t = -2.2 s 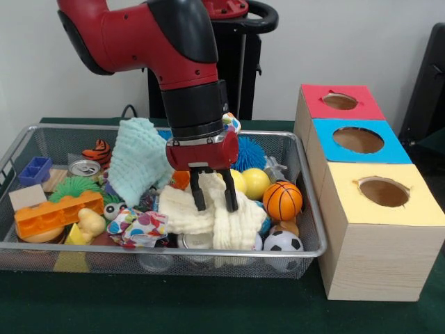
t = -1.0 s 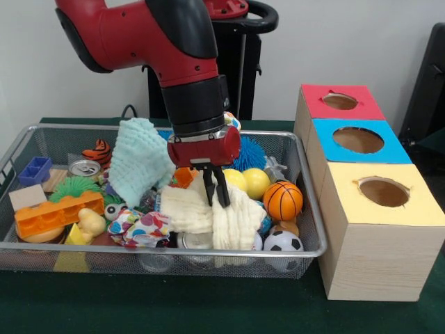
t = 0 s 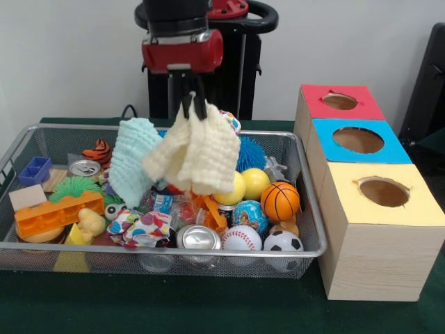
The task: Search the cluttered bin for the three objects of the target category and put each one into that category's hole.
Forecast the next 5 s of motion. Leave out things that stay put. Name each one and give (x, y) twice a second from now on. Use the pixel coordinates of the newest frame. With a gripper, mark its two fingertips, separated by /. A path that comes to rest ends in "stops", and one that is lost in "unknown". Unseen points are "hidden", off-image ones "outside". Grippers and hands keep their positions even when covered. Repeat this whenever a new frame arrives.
cream knitted cloth: (196, 150) (210, 127) (210, 116) (206, 135) (211, 146) stops
gripper: (188, 131)/(188, 131) (221, 94)/(221, 94) (213, 86)/(213, 86) (207, 94)/(207, 94) (215, 98)/(190, 94) (211, 98)/(185, 94) (201, 101)/(174, 95) (205, 97)/(178, 88) (182, 112)/(153, 102) (152, 144)/(124, 132) (139, 174)/(112, 164)

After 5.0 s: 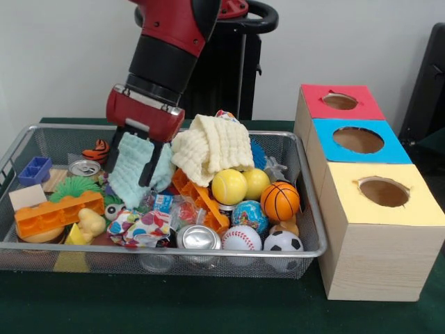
polka-dot cloth: (140, 228) (140, 228) (157, 228) (176, 227) (168, 228) stops
gripper: (135, 180)/(108, 170) (115, 193)/(89, 183) (112, 212)/(88, 205) (169, 203)/(145, 198) (213, 191)/(188, 188) (218, 184)/(193, 180) (211, 172)/(186, 167) (202, 154)/(179, 146) (183, 153)/(159, 143) (163, 157)/(139, 147) (134, 167)/(111, 158)

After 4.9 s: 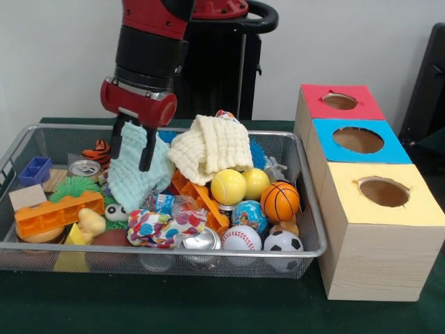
gripper: (136, 166)/(113, 157) (138, 175)/(116, 167) (157, 182)/(134, 174) (164, 183)/(141, 176) (180, 186)/(158, 179) (211, 184)/(190, 177) (222, 181)/(202, 173) (215, 179)/(196, 171) (212, 175)/(193, 166) (204, 175)/(184, 166) (188, 177)/(168, 167)

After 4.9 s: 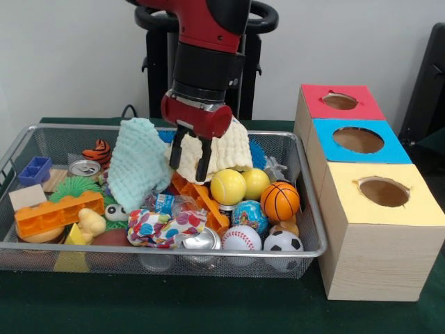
gripper: (195, 176)/(175, 167) (169, 177)/(150, 167) (156, 179)/(138, 169) (151, 183)/(135, 174) (159, 186)/(142, 177) (164, 187)/(147, 178) (173, 193)/(155, 185) (177, 196)/(159, 188) (181, 198)/(163, 191) (177, 204)/(160, 196) (171, 207)/(155, 199)

